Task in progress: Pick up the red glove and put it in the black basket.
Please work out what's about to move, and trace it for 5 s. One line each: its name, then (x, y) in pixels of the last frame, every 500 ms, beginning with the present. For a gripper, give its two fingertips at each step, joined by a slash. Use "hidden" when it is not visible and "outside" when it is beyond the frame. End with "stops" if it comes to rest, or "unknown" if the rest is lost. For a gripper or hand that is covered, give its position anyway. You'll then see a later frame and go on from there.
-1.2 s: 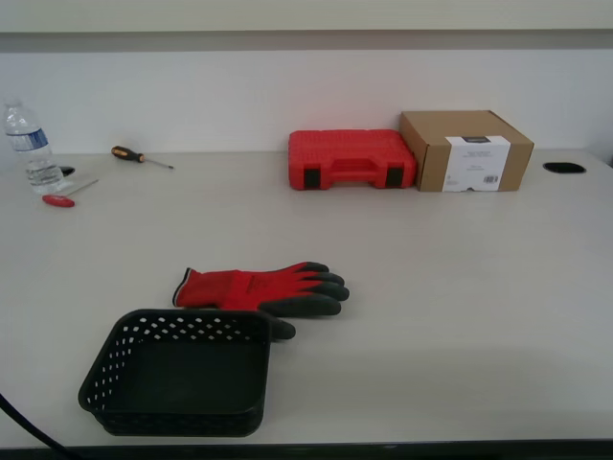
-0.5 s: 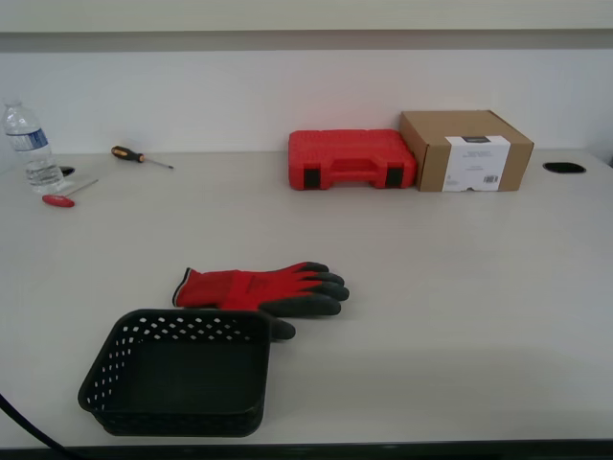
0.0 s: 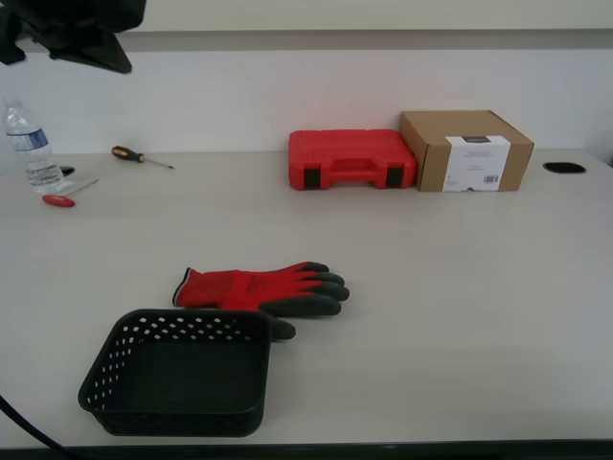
red and black glove: (263, 292) (263, 292) (263, 292) (263, 292) (264, 293) (267, 292) (276, 287) (286, 282) stops
black perforated basket: (179, 372) (179, 372) (179, 372) (179, 372) (178, 373) (176, 376) (173, 385) (169, 393) stops
robot's left gripper: (138, 72)/(138, 72) (213, 207)/(213, 207) (213, 223)/(220, 223) (190, 278)/(204, 279) (184, 275)/(215, 277) (140, 342)/(165, 347) (181, 315)/(223, 314) (219, 278)/(256, 271) (227, 279)/(271, 265) (265, 286)/(282, 283) (253, 305)/(254, 305)

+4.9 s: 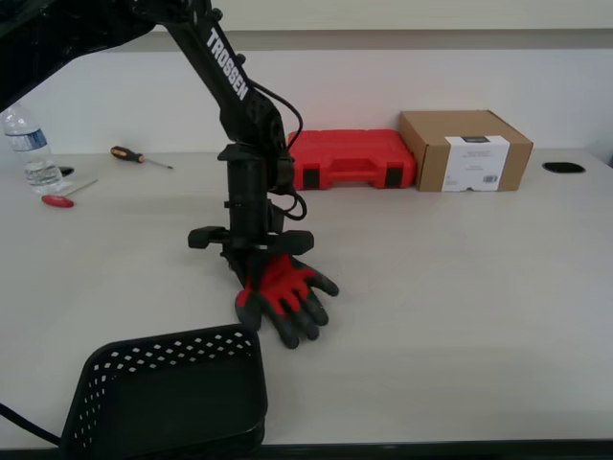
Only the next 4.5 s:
red and black glove: (281, 289) (289, 264) (236, 218) (188, 268) (184, 292) (194, 341) stops
robot's left gripper: (254, 305)/(255, 305) (265, 249)/(266, 249) (215, 201)/(215, 201) (153, 248)/(154, 248) (148, 259)/(153, 258) (184, 181)/(213, 175) outside outside outside outside

